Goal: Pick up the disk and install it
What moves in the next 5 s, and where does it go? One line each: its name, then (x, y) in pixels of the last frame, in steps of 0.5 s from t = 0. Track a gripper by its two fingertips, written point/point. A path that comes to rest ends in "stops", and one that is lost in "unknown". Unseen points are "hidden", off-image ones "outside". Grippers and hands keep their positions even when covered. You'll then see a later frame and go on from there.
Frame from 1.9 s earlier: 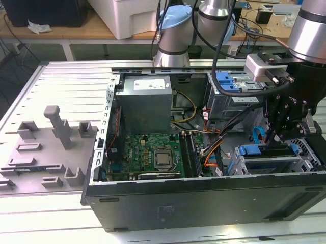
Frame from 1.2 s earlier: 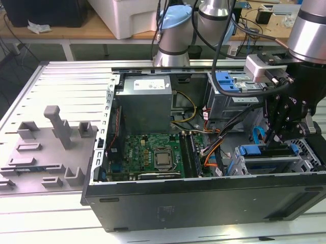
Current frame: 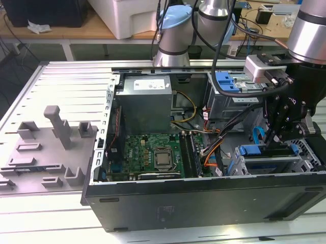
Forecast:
gripper: (271, 141)/(273, 144) (271, 141)/(273, 144) (270, 139)/(274, 146) (268, 136)/(276, 148) (269, 135)/(277, 147) (270, 132)/(279, 144) (271, 131)/(280, 143) (272, 130)/(281, 142) (272, 129)/(281, 141) (272, 126)/(281, 139) (271, 126)/(280, 138)

